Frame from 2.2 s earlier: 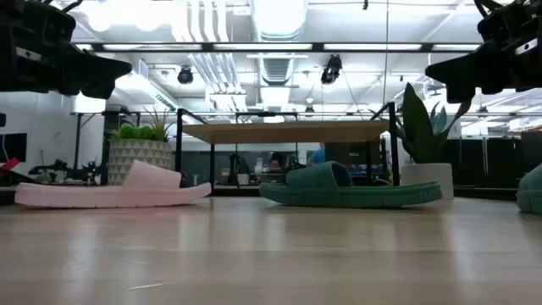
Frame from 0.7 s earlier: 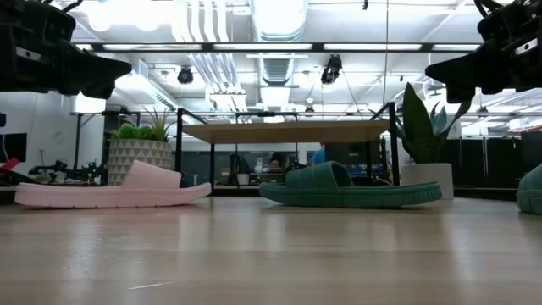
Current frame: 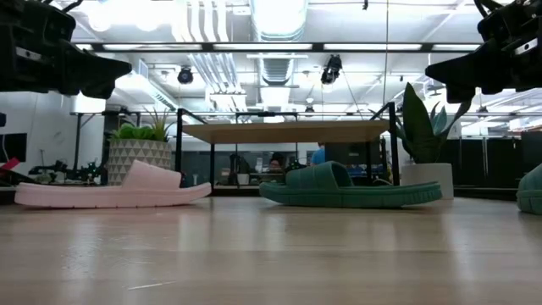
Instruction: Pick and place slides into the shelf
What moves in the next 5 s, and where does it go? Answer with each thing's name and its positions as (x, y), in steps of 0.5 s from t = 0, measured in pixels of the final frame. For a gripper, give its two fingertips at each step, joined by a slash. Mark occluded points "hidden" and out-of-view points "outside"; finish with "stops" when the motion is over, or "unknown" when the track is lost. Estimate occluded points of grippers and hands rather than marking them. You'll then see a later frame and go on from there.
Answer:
robot's left gripper: (126, 74)/(126, 74) (126, 74)/(126, 74) (126, 74)/(126, 74) (126, 74)/(126, 74) (126, 74)/(126, 74) (127, 55)/(127, 55) (135, 43)/(127, 39) (136, 44)/(126, 39) (138, 50)/(129, 45) stops
robot's right gripper: (425, 73)/(425, 73) (425, 73)/(425, 73) (425, 73)/(425, 73) (425, 73)/(425, 73) (425, 70)/(425, 70) (426, 29)/(426, 29) (398, 19)/(392, 27) (427, 13)/(417, 22) (510, 43)/(496, 47) outside outside

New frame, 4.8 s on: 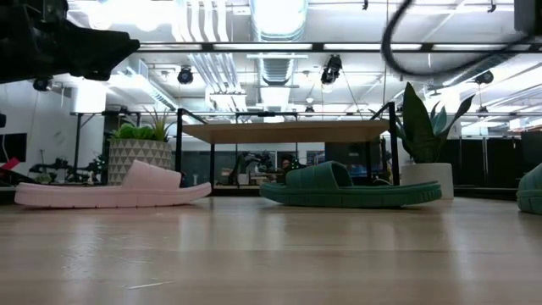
green slide sandal: (535, 190) (535, 190) (523, 176) (460, 110) (398, 44) (325, 14) (274, 20) (266, 43) (273, 63) (274, 82) (251, 91)
robot's left gripper: (138, 50)/(129, 45) (142, 61)/(132, 56) (143, 65)/(133, 61) (143, 61)/(133, 57) (140, 34)/(131, 27) (138, 26)/(129, 18) (136, 23)/(128, 15) stops
robot's right gripper: outside outside outside outside (430, 28)/(430, 28) outside (279, 16)/(279, 16) (273, 35)/(273, 35) (283, 69)/(283, 69) (273, 73)/(273, 73) (256, 80)/(256, 80)

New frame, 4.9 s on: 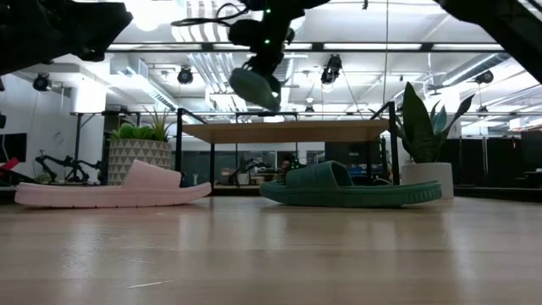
green slide sandal: (256, 89) (233, 98) (236, 101) (236, 105) (235, 108) (233, 109) (237, 103) (237, 102) (244, 108) stops
robot's left gripper: (136, 21)/(129, 15) (137, 24)/(131, 18) (138, 26)/(133, 20) (139, 27)/(133, 21) (140, 28)/(134, 23) (140, 30)/(134, 24) (140, 30)/(134, 24) (141, 31)/(135, 26) stops
robot's right gripper: (260, 79)/(260, 79) (240, 85)/(240, 85) (242, 88)/(243, 87) (238, 93)/(241, 88) (239, 100)/(243, 91) (238, 104)/(241, 95) (241, 93)/(244, 84) (241, 85)/(245, 81) (245, 108)/(249, 102) (252, 87)/(256, 81) (256, 50)/(255, 43)

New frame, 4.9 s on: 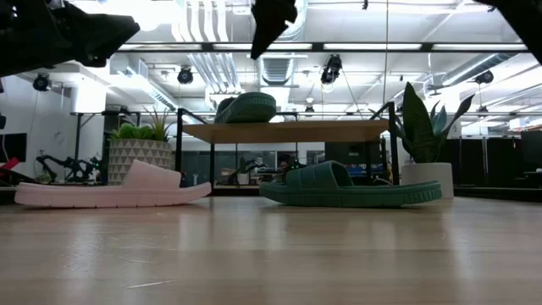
green slide sandal: (246, 109) (246, 109) (246, 109) (246, 109) (246, 109) (246, 109) (239, 109) (229, 109) (222, 110) stops
robot's left gripper: (142, 34)/(136, 29) (142, 35)/(136, 30) (159, 29)/(152, 31) (226, 61)/(227, 70) (236, 76)/(238, 83) (235, 95)/(236, 104) (233, 106)/(233, 110) (229, 102)/(229, 102) (220, 103)/(220, 103) (224, 102)/(221, 108) (229, 97)/(224, 107)
robot's right gripper: (255, 56)/(255, 50) (265, 74)/(263, 62) (305, 27)/(315, 23) (342, 27)/(354, 28) (340, 37)/(351, 38) (342, 45)/(352, 45) (343, 48)/(352, 47) stops

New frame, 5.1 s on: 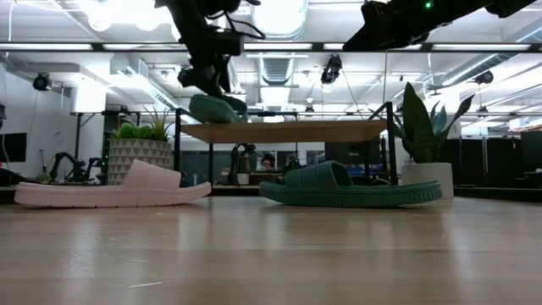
green slide sandal: (349, 188) (349, 188) (349, 188) (349, 188) (349, 188) (349, 188) (339, 188) (335, 188) (328, 185) (307, 146) (293, 104)
robot's left gripper: (228, 92)/(222, 102) (212, 95)/(207, 104) (210, 94)/(205, 105) (225, 70)/(222, 73) (198, 41)/(192, 39) (184, 30)/(179, 25) (184, 39)/(178, 35) (184, 41)/(178, 38) (184, 42)/(178, 39) (184, 47)/(178, 45) (208, 54)/(197, 60)
robot's right gripper: (343, 50)/(353, 50) (343, 51)/(353, 49) (343, 51)/(353, 50) (341, 54)/(349, 51) (346, 89)/(338, 79) (341, 157)/(333, 144) (333, 175)/(328, 165) (333, 170)/(327, 160) (318, 174)/(311, 164) (284, 118)/(284, 117) (278, 78)/(278, 78)

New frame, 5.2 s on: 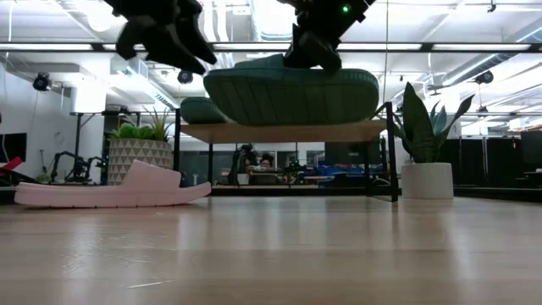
green slide sandal: (290, 93) (284, 80) (278, 69) (271, 24) (250, 7) (244, 0) (250, 0) (259, 6) (270, 21) (281, 36) (272, 48)
robot's left gripper: (216, 63)/(206, 72) (223, 77)/(217, 85) (214, 68)/(213, 70) (209, 42)/(209, 43) (206, 9)/(205, 11) (212, 7)/(211, 8) outside outside/(226, 0) outside (208, 3)/(207, 10) (197, 5)/(199, 13)
robot's right gripper: (278, 74)/(278, 74) (272, 61)/(272, 61) (280, 52)/(280, 49) outside outside outside outside outside outside (300, 11)/(301, 7) (275, 54)/(276, 50)

